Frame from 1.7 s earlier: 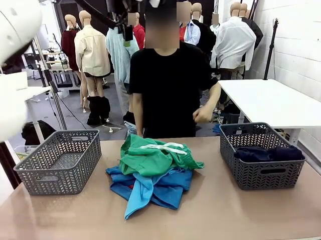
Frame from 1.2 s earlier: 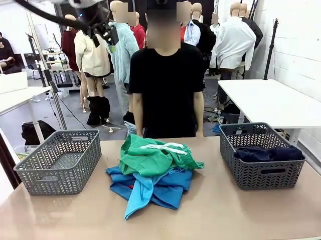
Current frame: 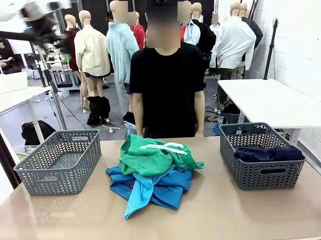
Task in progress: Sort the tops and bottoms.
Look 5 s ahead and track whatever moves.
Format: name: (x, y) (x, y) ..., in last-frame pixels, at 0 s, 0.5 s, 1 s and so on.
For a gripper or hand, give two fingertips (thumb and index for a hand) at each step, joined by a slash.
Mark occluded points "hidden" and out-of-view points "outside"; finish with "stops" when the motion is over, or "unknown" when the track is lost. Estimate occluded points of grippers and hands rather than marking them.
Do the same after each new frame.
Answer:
robot's left gripper: (61, 62)/(43, 57) (8, 110)/outside outside outside stops
robot's right gripper: outside outside outside outside outside outside/(304, 65) (313, 59)/(280, 65) outside/(289, 64) (254, 31)/(231, 45) (194, 67)/(184, 78) (185, 101)/(176, 108)

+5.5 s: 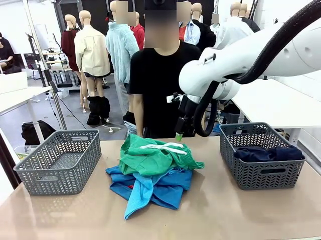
green drawstring shorts: (157, 155) (157, 155) (157, 156) (157, 156) (159, 153) (161, 150) (162, 148) (179, 107) (178, 84) (173, 82) (177, 82)
hand on the right: (195, 140)/(198, 148) (195, 140)/(198, 148) (195, 140)/(198, 148) (195, 140)/(198, 148) (195, 140)/(198, 148) (195, 140)/(198, 148) (195, 140)/(198, 148) outside (195, 140)/(197, 148) (206, 125)/(210, 131) (235, 87)/(242, 91)
robot's right gripper: (189, 133)/(177, 139) (187, 127)/(175, 133) (184, 145)/(172, 150) (182, 149)/(171, 153) (178, 151)/(174, 153) (176, 151)/(176, 151) (181, 122)/(181, 122) (183, 48)/(182, 48) (176, 16)/(175, 17) stops

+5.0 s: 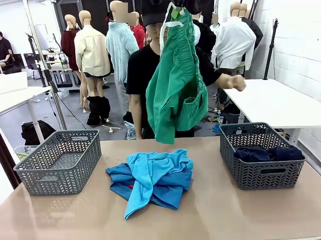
green drawstring shorts: (177, 82) (173, 82) (175, 82) (175, 82) (174, 82) (182, 79) (220, 80) (275, 87) (261, 115) (258, 131) (260, 137)
hand on the left: (142, 143)/(139, 151) (137, 145)/(135, 152) (131, 145)/(129, 152) (131, 145)/(129, 152) (132, 145)/(129, 152) (138, 144)/(136, 151) (140, 143)/(138, 150) (142, 143)/(139, 149) stops
hand on the right: (235, 87)/(242, 91) (245, 107)/(254, 116) (240, 109)/(249, 121) (238, 108)/(246, 119) (237, 106)/(244, 116) (240, 106)/(247, 116) (241, 105)/(248, 115) (241, 104)/(248, 115) (240, 104)/(247, 115) (237, 104)/(244, 113) (228, 111)/(234, 120)
robot's right gripper: (176, 18)/(175, 18) (176, 18)/(175, 18) (176, 18)/(175, 18) (176, 18)/(175, 18) (176, 18)/(175, 18) (182, 17)/(181, 17) (241, 2)/(240, 3) (282, 24)/(281, 25) (259, 71)/(258, 71) (248, 104)/(248, 104) (258, 135)/(257, 135)

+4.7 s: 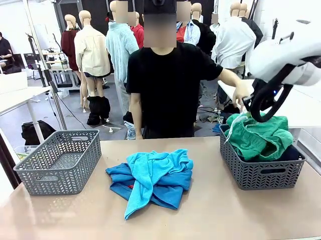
hand on the right: (236, 104)/(243, 113) (222, 116)/(228, 124) (208, 128)/(212, 136) (195, 140)/(197, 148) stops
robot's left gripper: outside outside outside outside outside outside outside (12, 120)/outside (74, 138)/(65, 129) (71, 136)/(61, 128) (111, 140)/(104, 132)
robot's right gripper: (250, 117)/(249, 117) (263, 138)/(262, 138) (280, 118)/(266, 117) (298, 75)/(269, 75) (294, 62)/(265, 62) (297, 63)/(268, 63) (297, 63)/(268, 63) outside outside stops

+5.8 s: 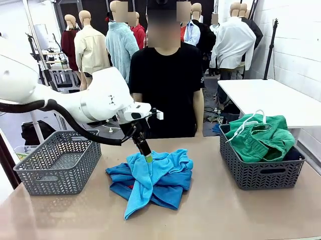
light blue terry top: (154, 175) (155, 175) (155, 175) (156, 173) (156, 167) (156, 160) (138, 132) (116, 97) (122, 68) (123, 70) (124, 71)
robot's left gripper: (151, 162)/(145, 154) (148, 170)/(144, 162) (148, 173)/(145, 163) (148, 174)/(146, 166) (148, 171)/(147, 169) (147, 149)/(147, 148) (131, 96)/(131, 95) (108, 29)/(107, 28) outside outside outside

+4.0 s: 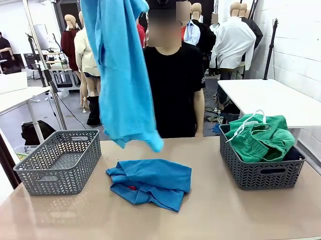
light blue terry top: (122, 68) (123, 70) (124, 71) (127, 71) (129, 71) (128, 71) (120, 68) (84, 61) (45, 71) (46, 110) (41, 99)
hand on the left: outside outside (83, 102)/(77, 111) (74, 110)/(67, 122) (70, 112)/(64, 124) (71, 112)/(65, 123) (76, 110)/(70, 121) (80, 109)/(73, 120) (81, 109)/(74, 119) (82, 108)/(76, 119) (83, 109)/(77, 119)
robot's left gripper: outside outside outside outside outside outside outside outside outside (12, 47)/(11, 46) (12, 37)/(10, 36)

